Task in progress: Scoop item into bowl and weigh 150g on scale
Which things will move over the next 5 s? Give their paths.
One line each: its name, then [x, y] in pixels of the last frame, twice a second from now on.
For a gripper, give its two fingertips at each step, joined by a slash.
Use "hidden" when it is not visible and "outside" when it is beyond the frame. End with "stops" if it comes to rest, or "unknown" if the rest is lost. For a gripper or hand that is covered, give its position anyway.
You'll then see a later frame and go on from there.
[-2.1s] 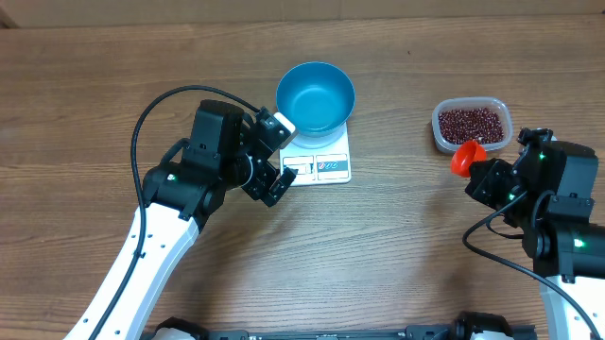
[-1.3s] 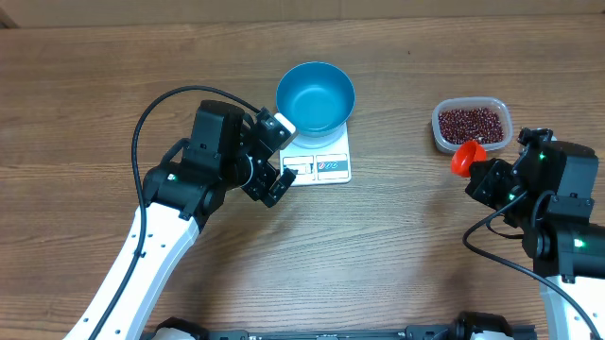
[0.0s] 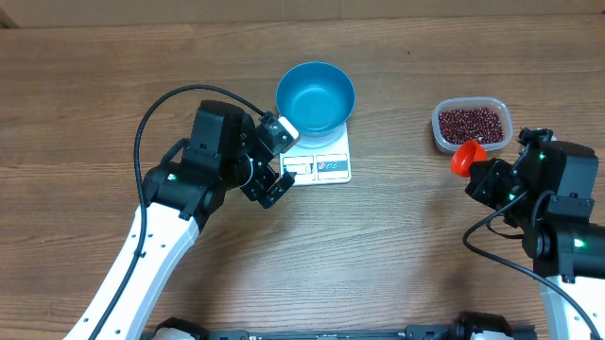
red measuring scoop: [469, 160] [469, 160] [469, 160] [469, 160] [469, 160] [471, 154] [481, 127] [497, 104] [497, 114] [495, 118] hidden
robot's right gripper: [474, 168]/[474, 168] [474, 168]/[474, 168] [474, 168]/[474, 168] [474, 168]/[474, 168] [474, 168]/[474, 168] [473, 169]/[473, 169] [486, 120]/[486, 120] [504, 106]/[504, 106] [507, 105]/[507, 105] [496, 124]/[496, 124] [478, 141]/[478, 141]

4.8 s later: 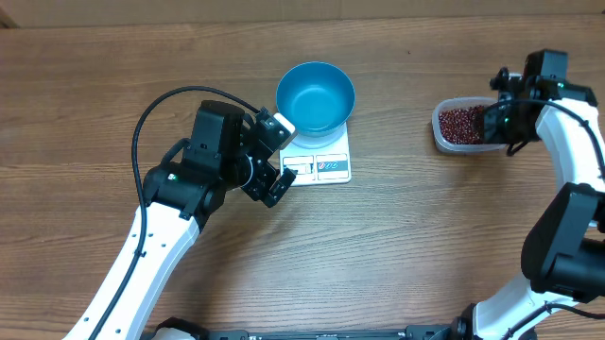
red measuring scoop: hidden [480, 121] [476, 121] [474, 122] [472, 124] [470, 126] [479, 121] [484, 113] [454, 100] [400, 88] [331, 81]
robot's right gripper: [488, 136]/[488, 136] [473, 139]/[473, 139] [462, 134]/[462, 134] [453, 135]/[453, 135] [461, 136]/[461, 136] [466, 138]/[466, 138] [483, 137]/[483, 137] [485, 135]/[485, 135] [479, 121]/[479, 121] [405, 115]/[405, 115] [340, 101]/[340, 101]

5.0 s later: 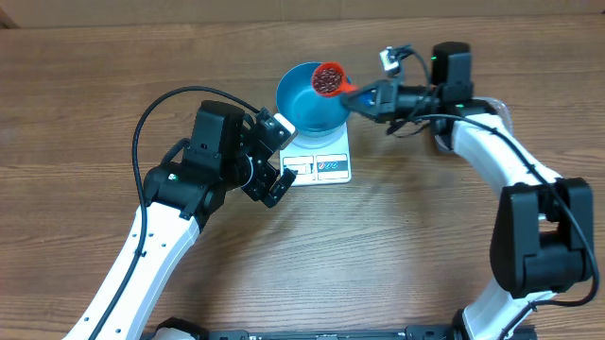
red measuring scoop: [331, 81] [329, 94] [324, 88] hidden hidden [330, 80] [437, 70] hidden hidden hidden [485, 118]
robot's right gripper: [340, 101]/[340, 101] [332, 111]/[332, 111] [330, 106]/[330, 106] [337, 103]/[337, 103] [336, 103]/[336, 103] [343, 90]/[343, 90] [445, 94]/[445, 94] [476, 124]/[476, 124] [472, 136]/[472, 136] [504, 132]/[504, 132] [489, 141]/[489, 141]

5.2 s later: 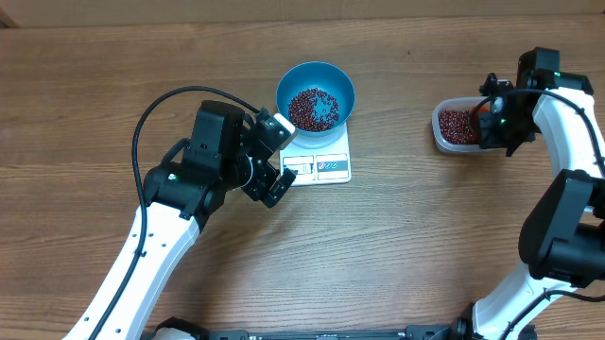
red measuring scoop: [485, 118] [475, 122] [465, 125] [461, 124] [459, 124] [468, 122] [461, 116] [454, 109] [419, 100] [354, 92] [327, 98]
robot's right gripper: [480, 142]/[480, 142] [464, 144]/[464, 144] [466, 145]/[466, 145] [457, 143]/[457, 143] [457, 140]/[457, 140] [469, 139]/[469, 139] [484, 142]/[484, 142] [485, 136]/[485, 136] [423, 124]/[423, 124] [361, 114]/[361, 114] [336, 114]/[336, 114]

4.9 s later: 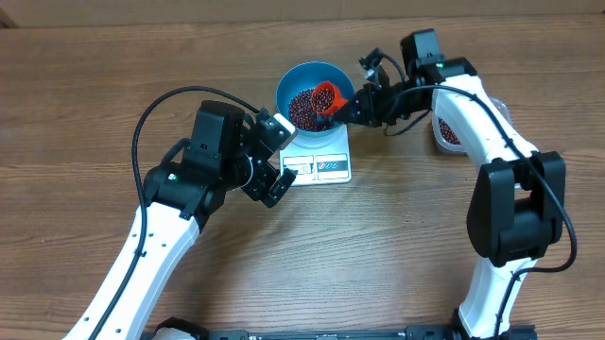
red measuring scoop: [328, 99] [322, 94] hidden hidden hidden [458, 93] [485, 106] [482, 106] hidden hidden [467, 119]
robot's right gripper: [337, 117]/[337, 117] [329, 118]/[329, 118] [334, 114]/[334, 114] [334, 109]/[334, 109] [368, 88]/[368, 88] [464, 112]/[464, 112] [492, 126]/[492, 126] [491, 127]/[491, 127] [494, 135]/[494, 135] [491, 137]/[491, 137] [469, 142]/[469, 142]

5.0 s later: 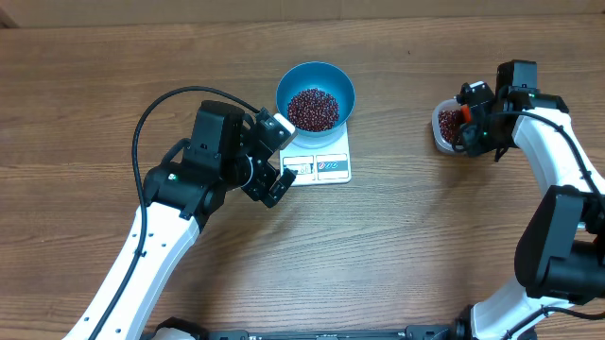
red measuring scoop: [467, 119] [460, 122] [460, 126] [463, 124] [477, 119] [489, 117] [477, 109] [420, 95] [357, 89] [324, 94] [325, 89]
robot's right gripper: [469, 142]/[469, 142] [454, 143]/[454, 143] [456, 146]/[456, 146] [460, 139]/[460, 139] [480, 132]/[480, 132] [493, 135]/[493, 135] [482, 130]/[482, 130] [425, 116]/[425, 116] [364, 105]/[364, 105] [331, 115]/[331, 115] [328, 111]/[328, 111]

